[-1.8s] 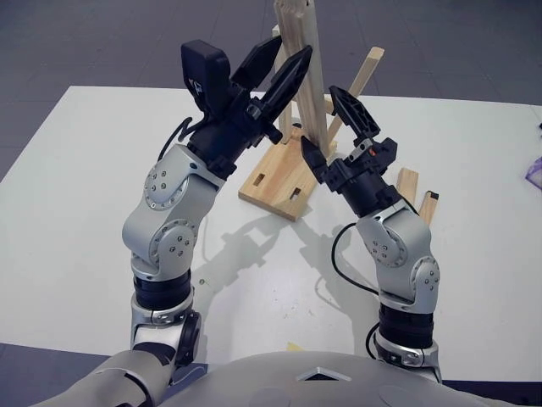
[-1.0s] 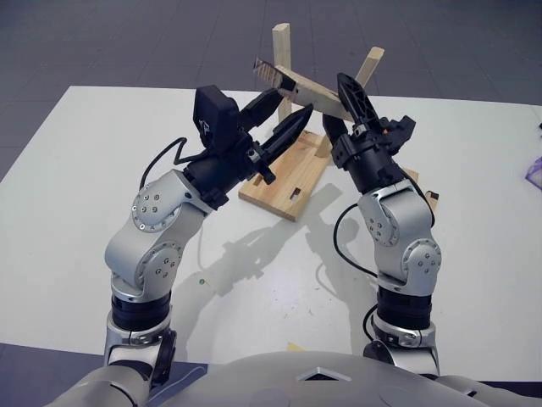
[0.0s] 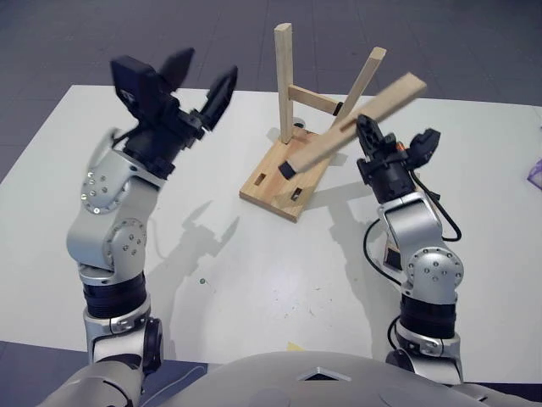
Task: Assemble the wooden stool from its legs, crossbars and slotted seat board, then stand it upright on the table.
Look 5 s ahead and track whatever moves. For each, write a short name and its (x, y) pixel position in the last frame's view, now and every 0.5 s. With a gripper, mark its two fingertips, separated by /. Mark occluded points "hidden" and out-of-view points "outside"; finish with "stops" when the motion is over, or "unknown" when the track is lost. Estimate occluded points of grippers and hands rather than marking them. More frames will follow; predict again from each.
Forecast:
slotted wooden leg with black tip: (352, 125) (348, 143) (377, 131) (390, 120) (387, 125) (316, 194) (246, 225) (213, 244) (204, 250) stops
left gripper: (192, 48)/(236, 67) (187, 107)/(232, 125) (189, 149)/(233, 162) (196, 156)/(239, 169) (195, 129)/(242, 144) (187, 108)/(236, 127) (197, 105)/(244, 125) (190, 88)/(241, 109) (184, 90)/(237, 112) (188, 104)/(241, 125) (193, 112)/(244, 131)
right gripper: (358, 130)/(360, 115) (349, 146)/(350, 133) (373, 135)/(373, 123) (385, 127)/(384, 114) (384, 131)/(382, 118) (319, 191)/(316, 181) (248, 218)/(243, 211) (264, 174)/(281, 170) (347, 172)/(392, 172) (399, 189)/(450, 195) (419, 187)/(467, 197)

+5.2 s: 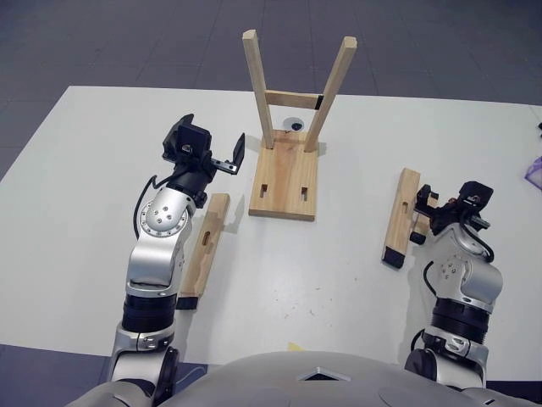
short wooden crossbar with black ends: (425, 217) (425, 217) (427, 218) (378, 178) (330, 138) (303, 118) (310, 127) (309, 138) (237, 92) (193, 171) (192, 194)
left gripper: (193, 114)/(244, 132) (194, 120)/(244, 137) (196, 125)/(246, 142) (238, 98)/(275, 105) (281, 72)/(304, 69) (309, 58)/(324, 51) (317, 63)/(333, 59) (307, 86)/(316, 98) (211, 36)/(223, 45) (170, 129)/(180, 137) (174, 156)/(183, 163)
right gripper: (425, 185)/(473, 194) (421, 201)/(454, 209) (418, 215)/(440, 215) (371, 183)/(391, 179) (324, 151)/(343, 143) (297, 133)/(316, 123) (302, 138)/(321, 128) (299, 142)/(318, 132) (306, 144)/(339, 130) (356, 148)/(407, 139) (362, 153)/(416, 145)

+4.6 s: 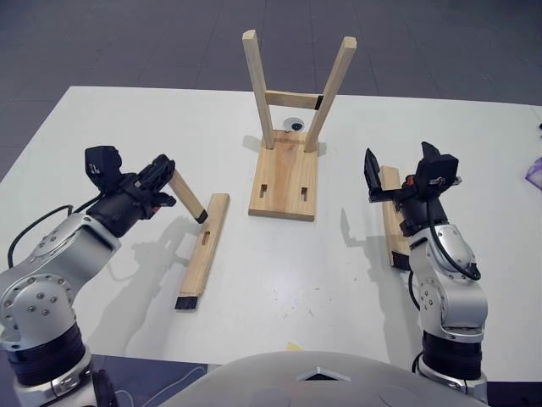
slotted wooden leg with black tip: (204, 250) (207, 240) (209, 229) (203, 220) (202, 223) stops
short wooden crossbar with black ends: (185, 193) (193, 195) (199, 193) (195, 187) (193, 195) (195, 196) (199, 196) stops
left gripper: (164, 155)/(174, 162) (177, 157)/(186, 163) (187, 155)/(195, 162) (181, 153)/(189, 159) (175, 163)/(185, 168) (182, 162)/(195, 167) (188, 149)/(210, 154) (183, 125)/(215, 133) (177, 102)/(221, 112) (181, 96)/(231, 110) (188, 110)/(239, 126)
right gripper: (368, 148)/(423, 142) (361, 155)/(414, 146) (355, 157)/(407, 147) (358, 147)/(412, 137) (369, 140)/(424, 131) (370, 139)/(424, 131) (357, 143)/(410, 135) (346, 148)/(397, 141) (335, 153)/(384, 146) (328, 155)/(377, 149) (328, 154)/(377, 148)

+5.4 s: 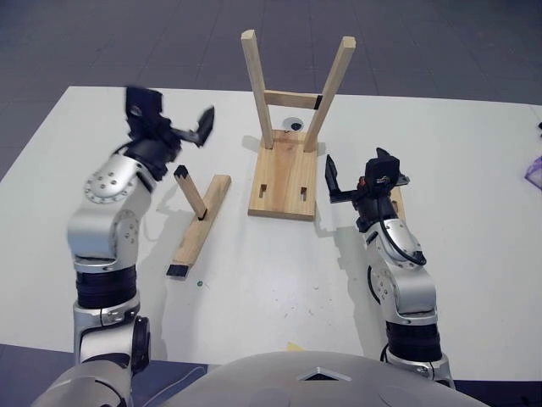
slotted wooden leg with black tip: (201, 225) (201, 225) (201, 225) (203, 218) (185, 113) (226, 50) (316, 56) (342, 71) (351, 94) (359, 120) (368, 145)
short wooden crossbar with black ends: (191, 192) (192, 192) (193, 192) (195, 189) (161, 94) (193, 36) (285, 40) (281, 87) (291, 109) (310, 122) (329, 136)
left gripper: (158, 93)/(213, 106) (169, 148)/(212, 164) (180, 202)/(211, 222) (185, 220)/(206, 236) (162, 141)/(188, 150) (192, 85)/(219, 100) (266, 77)/(288, 107) (278, 95)/(304, 124) (250, 104)/(284, 132) (216, 109)/(259, 136) (181, 114)/(234, 141)
right gripper: (328, 154)/(377, 148) (334, 159)/(384, 155) (340, 163)/(391, 162) (344, 162)/(395, 161) (344, 146)/(392, 148) (349, 96)/(377, 94) (358, 27)/(354, 16) (380, 11)/(373, 0) (386, 40)/(381, 29) (387, 78)/(384, 65) (388, 116)/(386, 101)

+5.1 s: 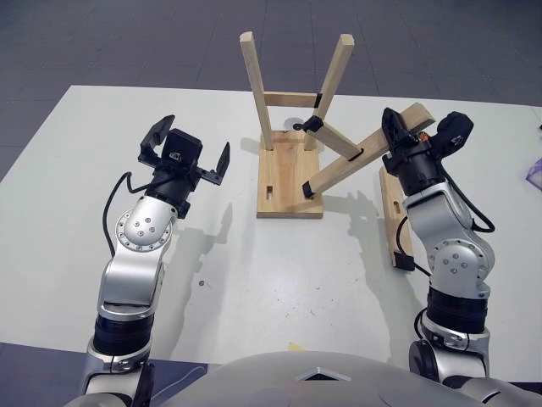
wooden stool seat with two legs attached: (292, 139) (291, 139) (291, 139) (290, 139) (292, 139) (299, 138) (308, 135) (311, 136) stops
slotted wooden leg with black tip: (369, 150) (376, 141) (382, 132) (380, 134) (378, 131) (376, 135) (376, 138) (385, 131) (395, 126) stops
short wooden crossbar with black ends: (333, 138) (341, 133) (348, 128) (344, 135) (339, 136) (335, 144) (333, 150) (346, 147) (362, 148) stops
left gripper: (174, 115)/(229, 142) (180, 118)/(234, 143) (185, 121)/(239, 145) (187, 122)/(240, 146) (189, 122)/(241, 147) (194, 123)/(245, 149) (199, 123)/(249, 151) (204, 123)/(251, 151) (207, 127)/(253, 156) (209, 133)/(254, 162) (211, 140)/(255, 168)
right gripper: (389, 124)/(387, 108) (394, 113)/(392, 97) (400, 101)/(397, 85) (394, 105)/(390, 89) (388, 101)/(384, 85) (381, 101)/(386, 92) (376, 100)/(390, 99) (395, 63)/(415, 68) (415, 48)/(446, 60) (397, 129)/(432, 132) (378, 210)/(419, 205)

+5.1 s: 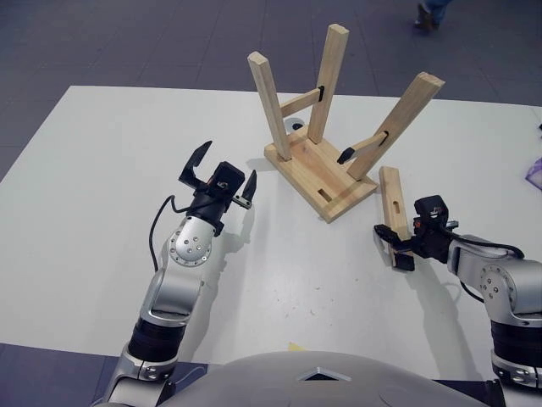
slotted wooden leg with black tip: (395, 126) (395, 126) (392, 130) (393, 130) (394, 131) (394, 131) (394, 131) (394, 131) (394, 131) (387, 135) (361, 153)
short wooden crossbar with black ends: (362, 148) (362, 148) (354, 149) (355, 149) (356, 149) (356, 149) (356, 149) (356, 149) (356, 149) (346, 151) (311, 157)
slotted wooden leg with black tip: (396, 218) (398, 218) (398, 193) (361, 103) (306, 71) (274, 100) (279, 109) (222, 84) (185, 73) (218, 106) (195, 111)
left gripper: (212, 141)/(255, 170) (209, 150)/(253, 176) (198, 125)/(252, 142) (205, 73)/(254, 61) (224, 49)/(274, 13) (246, 58)/(281, 32) (238, 51)/(258, 37) (152, 22)/(165, 16) (109, 16)/(121, 12) (169, 49)/(186, 37) (151, 58)/(167, 47)
right gripper: (374, 226)/(416, 220) (383, 226)/(409, 220) (390, 202)/(414, 199) (350, 123)/(382, 107) (307, 109)/(337, 81) (288, 146)/(312, 117) (291, 152)/(313, 124) (294, 150)/(323, 117) (359, 94)/(405, 69) (458, 17)/(518, 16) (390, 83)/(435, 75)

